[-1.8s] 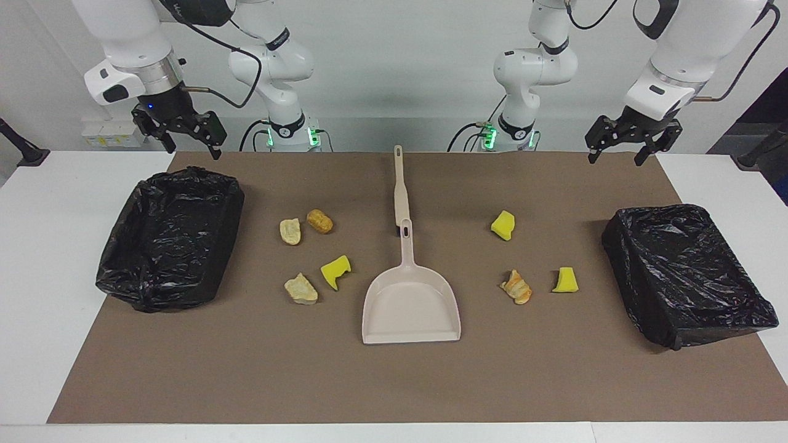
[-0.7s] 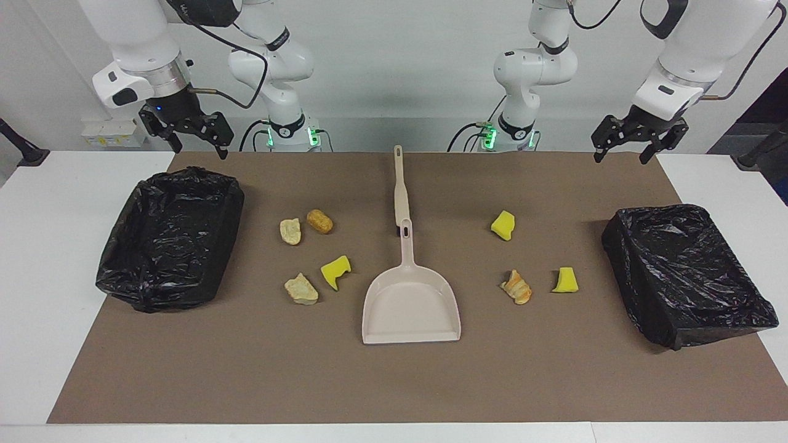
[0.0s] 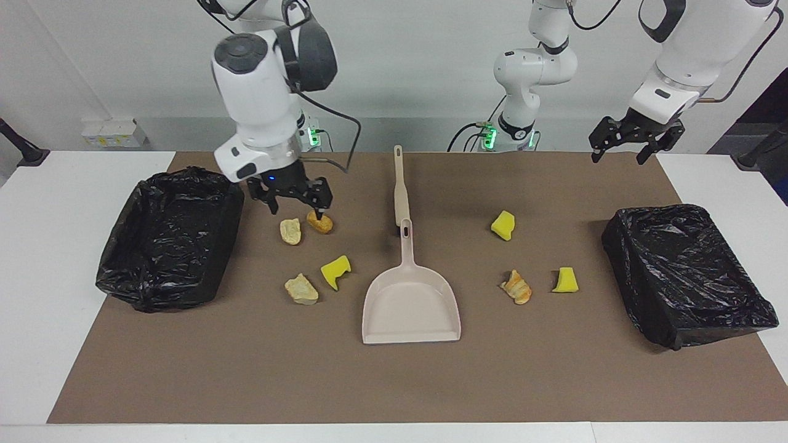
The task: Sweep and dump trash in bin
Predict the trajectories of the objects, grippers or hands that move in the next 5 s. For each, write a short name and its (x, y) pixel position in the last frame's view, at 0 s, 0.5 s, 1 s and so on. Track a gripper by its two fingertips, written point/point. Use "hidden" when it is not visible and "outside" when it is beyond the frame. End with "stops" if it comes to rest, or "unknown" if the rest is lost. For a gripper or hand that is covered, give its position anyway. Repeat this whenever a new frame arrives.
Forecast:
beige dustpan: (410, 298) (410, 298) (410, 298) (400, 298) (382, 301) (363, 297) (344, 288) (335, 279) (340, 274) (351, 274) (375, 269)
beige hand brush: (400, 193) (400, 193) hidden hidden (400, 193) (400, 193) (400, 193) (401, 194) (406, 194) (436, 206) (504, 236)
robot's left gripper: (597, 159)/(639, 160) (584, 170)/(623, 172) (575, 184)/(613, 186) (564, 191)/(601, 193) (533, 191)/(568, 196) (478, 182)/(511, 189) (411, 173)/(441, 178) (389, 169)/(414, 173) (398, 173)/(406, 174) (422, 176)/(431, 175) (483, 206)/(492, 204)
robot's right gripper: (276, 212)/(317, 217) (358, 239)/(396, 243) (389, 249)/(422, 252) (397, 252)/(411, 254) (383, 255)/(395, 254) (323, 250)/(336, 246) (298, 258)/(309, 249) (281, 253)/(287, 242) (285, 257)/(291, 246) (301, 255)/(306, 244) (334, 255)/(337, 244)

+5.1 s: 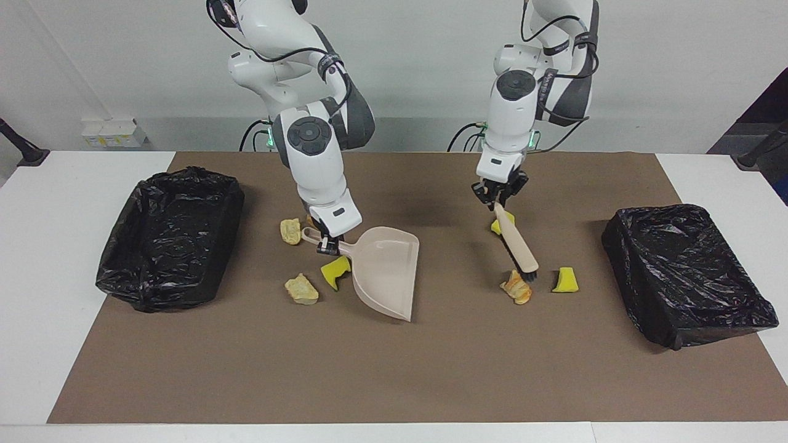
beige dustpan: (379, 268) (388, 267) (399, 267) (403, 267) (404, 267) (403, 267) stops
beige hand brush: (515, 240) (575, 249) (566, 261) (512, 261) (453, 246) (430, 230) (477, 223) (517, 210) (521, 205) (491, 214) (444, 224)
croissant piece: (517, 288) (517, 288) (517, 288) (476, 277) (417, 266) (393, 273) stops
yellow sponge wedge: (565, 281) (565, 281) (552, 282) (496, 277) (434, 263) (400, 256) stops
yellow sponge chunk: (502, 225) (502, 225) (502, 225) (502, 225) (502, 225) (502, 225) (502, 225) (502, 225) (501, 226) (485, 235) (426, 246)
robot's left gripper: (494, 210)/(503, 207) (558, 226)/(566, 223) (551, 237)/(559, 235) (506, 236)/(515, 237) (448, 219)/(456, 221) (420, 206)/(428, 207) (454, 207)/(462, 204) (498, 196)/(504, 189) (499, 191)/(504, 185) (471, 198)/(478, 195) (426, 204)/(433, 203)
robot's right gripper: (336, 254)/(339, 243) (343, 257)/(346, 246) (357, 259)/(359, 248) (360, 257)/(363, 247) (359, 257)/(362, 247) (358, 258)/(361, 248) stops

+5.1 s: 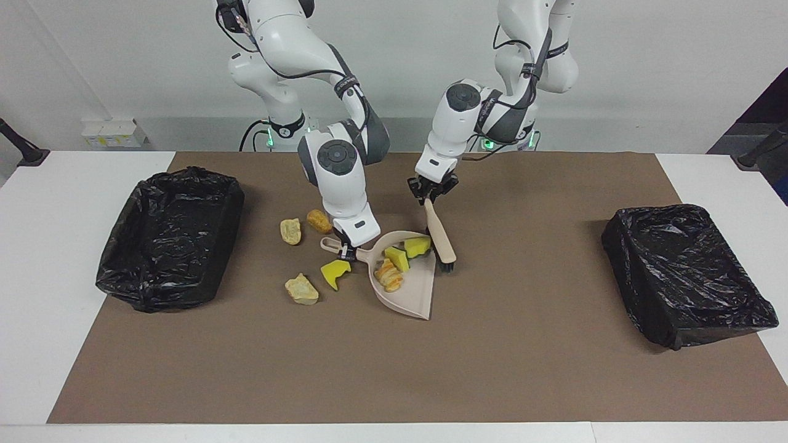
beige dustpan: (398, 271) (398, 271) (398, 271) (394, 270) (373, 262) (308, 247) (226, 222) (157, 215) (141, 212) (144, 212) (133, 211)
beige hand brush: (437, 225) (429, 225) (469, 232) (518, 222) (525, 219) (505, 212) (455, 198) (437, 192) (429, 190) stops
croissant piece: (388, 276) (388, 276) (388, 276) (383, 275) (362, 266) (296, 248) (214, 227) (147, 221) (161, 228) (192, 238) (196, 243)
yellow sponge wedge: (396, 258) (392, 260) (393, 258) (390, 258) (371, 247) (308, 229) (226, 208) (161, 202) (168, 208) (198, 217) (207, 222)
yellow sponge chunk: (417, 247) (409, 249) (415, 249) (412, 248) (397, 237) (336, 218) (253, 196) (188, 194) (183, 196) (203, 203) (208, 207)
robot's left gripper: (420, 204)/(429, 203) (413, 202)/(421, 201) (449, 207)/(457, 205) (501, 195)/(509, 192) (505, 194)/(513, 191) (490, 183)/(498, 181) (434, 173)/(442, 173) (420, 169)/(428, 169) (418, 174)/(440, 172) (445, 176)/(476, 172) (510, 177)/(545, 177)
robot's right gripper: (353, 260)/(356, 250) (353, 261)/(356, 250) (352, 261)/(355, 251) (350, 262)/(353, 251) (327, 245)/(333, 234) (249, 225)/(257, 213) (160, 204)/(168, 192) (80, 189)/(88, 178) (79, 191)/(85, 179) (89, 195)/(95, 184) (62, 186)/(68, 175)

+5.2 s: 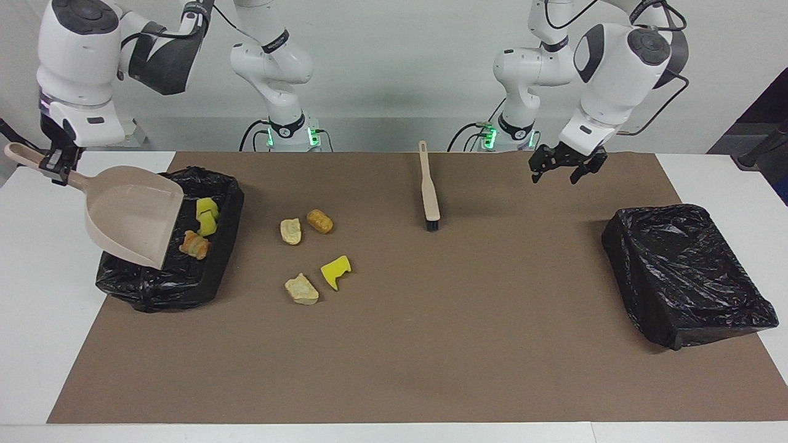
beige dustpan: (126, 210) (232, 257) (335, 311) (418, 309) (446, 303) stops
robot's left gripper: (537, 180)/(572, 181) (585, 171)/(623, 171) (598, 167)/(638, 166) (594, 168)/(634, 169) (597, 169)/(637, 169) (593, 167)/(634, 168) stops
robot's right gripper: (60, 183)/(68, 172) (187, 214)/(199, 207) (307, 256)/(321, 252) (403, 257)/(416, 256) (434, 259)/(446, 258) (424, 260)/(450, 260) (411, 199)/(448, 198) (406, 165)/(436, 163) (407, 164)/(436, 163) (416, 164)/(430, 163) (421, 167)/(429, 167)

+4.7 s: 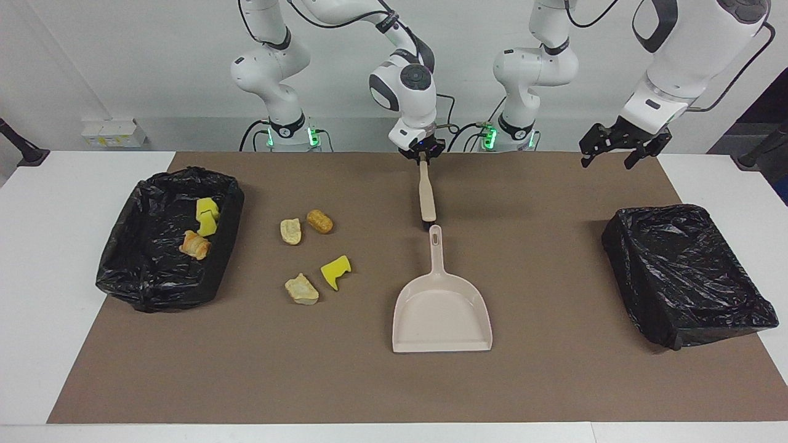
beige dustpan: (441, 305) (441, 305) (441, 305) (441, 305) (441, 305) (443, 306) (446, 307) (468, 303) (489, 293) (483, 268) (470, 251)
beige hand brush: (426, 190) (424, 193) (384, 169) (301, 195) (279, 200) (295, 204) (315, 208) (293, 245) (279, 282) (315, 252) (324, 234)
curved yellow sponge piece: (335, 271) (335, 271) (335, 271) (335, 271) (335, 271) (335, 271) (335, 271) (335, 271) (335, 271) (355, 252) (365, 243)
pale bread chunk: (302, 289) (302, 289) (302, 289) (302, 289) (302, 289) (302, 289) (302, 289) (302, 289) (303, 289) (329, 252) (340, 236)
small pale bread slice: (291, 230) (291, 230) (291, 230) (291, 230) (291, 230) (311, 229) (333, 228) (337, 228) (337, 228) (340, 221) (344, 215)
golden brown nugget: (319, 221) (319, 221) (319, 221) (319, 221) (319, 221) (330, 218) (343, 215) (345, 214) (345, 214) (347, 209) (350, 202)
robot's left gripper: (586, 164)/(626, 165) (582, 177)/(623, 179) (526, 224)/(566, 227) (444, 250)/(479, 250) (423, 245)/(454, 245) (425, 246)/(447, 246) (442, 252)/(453, 252) (483, 243)/(495, 245) (528, 236)/(538, 243) (539, 228)/(546, 238) (506, 213)/(510, 223)
robot's right gripper: (419, 164)/(427, 164) (421, 165)/(429, 165) (384, 137)/(393, 137) (301, 160)/(311, 161) (273, 169)/(282, 170) (300, 176)/(308, 176) (315, 173)/(324, 173) (272, 195)/(283, 193) (246, 260)/(255, 255) (293, 217)/(301, 213) (292, 188)/(302, 188)

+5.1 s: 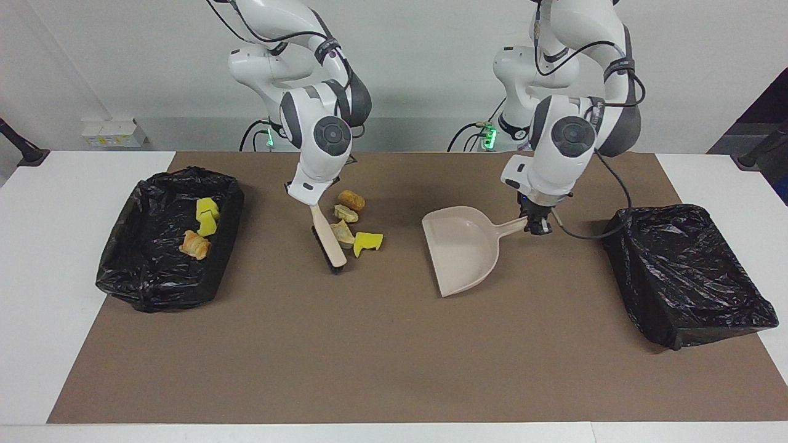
beige dustpan: (465, 247) (439, 235) (434, 236) stops
beige hand brush: (324, 231) (296, 220) (333, 208) (354, 206) (391, 200) (378, 181) (334, 167) (336, 174) (354, 195) (382, 211) (370, 206)
curved yellow sponge piece: (367, 242) (368, 243) (374, 244) (386, 248) (395, 266) (400, 273) stops
pale bread chunk: (341, 234) (342, 234) (348, 236) (367, 240) (398, 250) (414, 249) stops
small pale bread slice: (345, 213) (345, 213) (351, 214) (371, 215) (405, 214) (429, 221) stops
golden brown nugget: (351, 201) (351, 201) (352, 200) (353, 198) (352, 198) (352, 198) (352, 198) (356, 199) (372, 204) (380, 206) (382, 208)
robot's right gripper: (283, 184)/(293, 185) (307, 176)/(315, 177) (344, 174)/(352, 175) (384, 168)/(393, 167) (399, 154)/(408, 153) (332, 127)/(342, 128) (323, 126)/(331, 129) (353, 143)/(360, 146) (365, 173)/(373, 173) (389, 184)/(397, 183) (365, 169)/(374, 169)

